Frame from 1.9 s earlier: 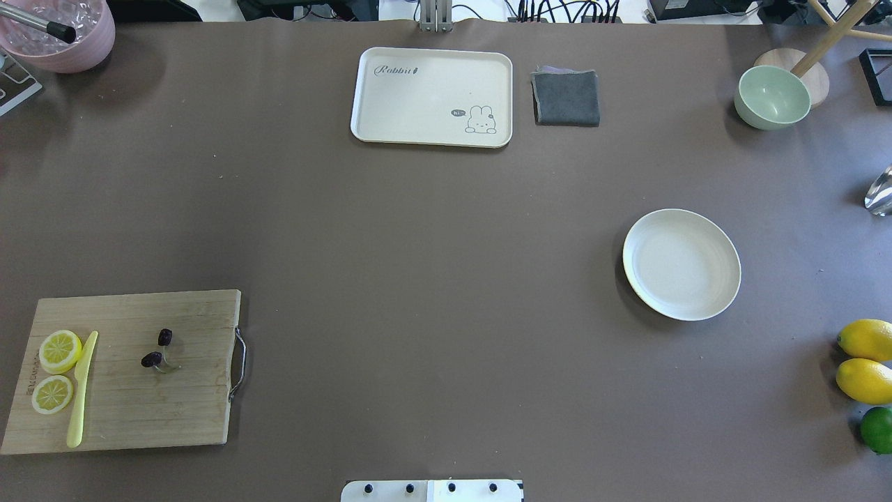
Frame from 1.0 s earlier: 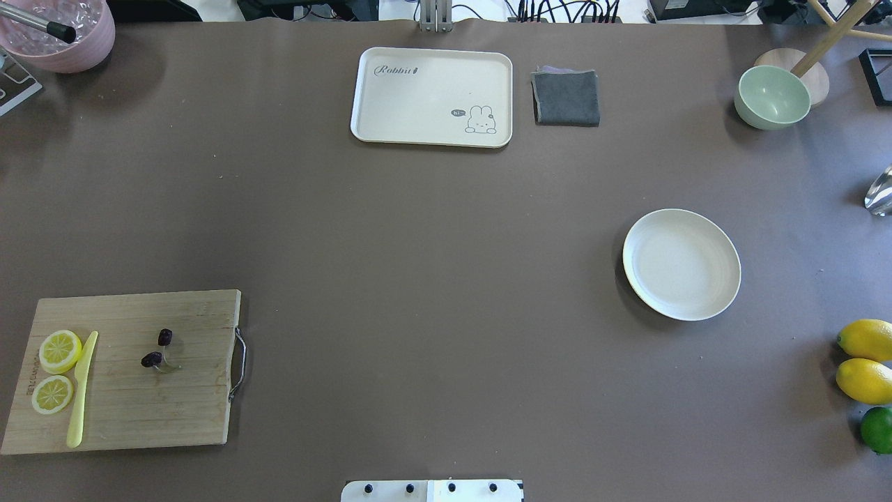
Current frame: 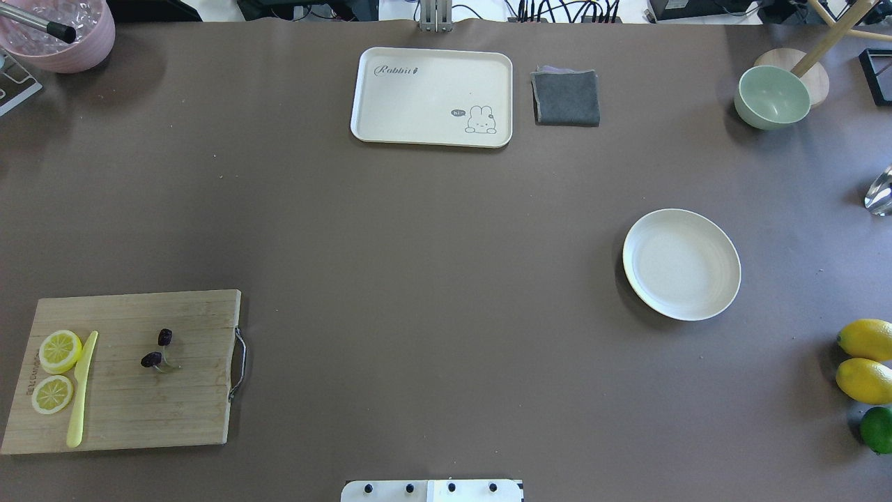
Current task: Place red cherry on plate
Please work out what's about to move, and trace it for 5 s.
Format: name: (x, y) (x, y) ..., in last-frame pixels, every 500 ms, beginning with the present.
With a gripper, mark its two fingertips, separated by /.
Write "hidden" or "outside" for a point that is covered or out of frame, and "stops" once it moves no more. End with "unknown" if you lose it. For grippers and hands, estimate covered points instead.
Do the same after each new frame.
round cream plate: (682, 264) (682, 264) (682, 264) (678, 264) (651, 264) (555, 248) (461, 246) (409, 269) stops
robot's left gripper: outside outside outside outside outside outside outside outside outside outside (3, 191)/(41, 200)
robot's right gripper: (833, 210)/(883, 211) (744, 253)/(785, 258) (722, 271)/(752, 275) (731, 272)/(733, 272) (697, 253)/(699, 253) (585, 238)/(588, 239) (494, 266)/(496, 267) (457, 279)/(461, 280) (440, 261)/(477, 272) (502, 210)/(557, 222) (639, 155)/(697, 158)

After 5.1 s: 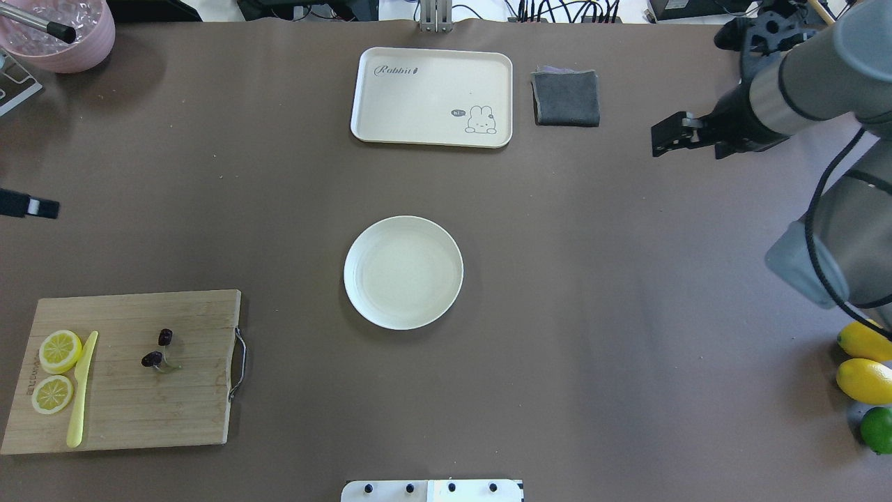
pair of dark red cherries: (159, 350) (159, 350) (159, 350) (159, 350) (158, 349) (156, 348) (208, 326) (273, 299) (330, 289) (386, 281) (403, 279)
robot's left gripper: (16, 201)/(54, 210) (92, 279)/(135, 293) (124, 327)/(161, 343) (140, 354)/(164, 366) (142, 359)/(161, 369) (146, 363)/(149, 365) (165, 351)/(167, 352) (254, 311)/(256, 312) (358, 267)/(360, 266) (383, 264)/(404, 256) (338, 243)/(384, 227)
robot's right gripper: (653, 151)/(711, 153) (769, 135)/(827, 129) (799, 138)/(857, 131) (802, 140)/(861, 133) (802, 141)/(861, 134) (803, 140)/(862, 133) (809, 138)/(868, 132) (828, 141)/(889, 136) (870, 155)/outside outside outside

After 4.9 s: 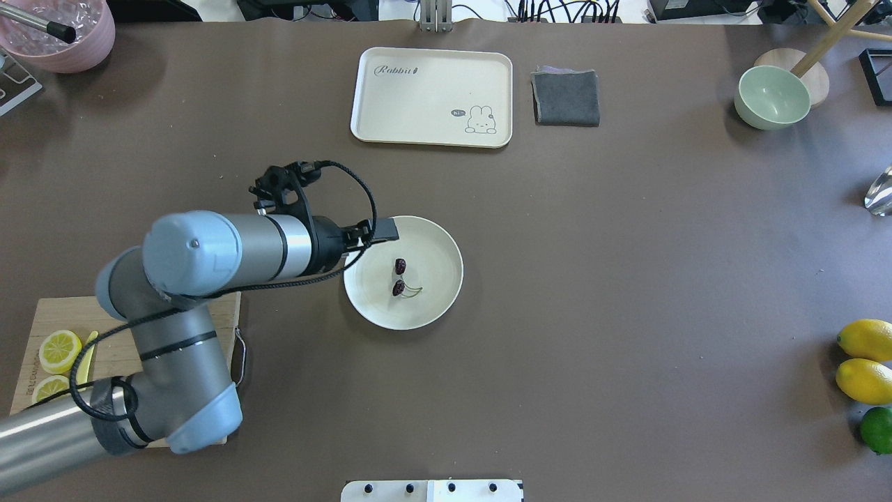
robot's left gripper: (350, 251)/(394, 236) (195, 174)/(251, 163) outside outside outside outside stops

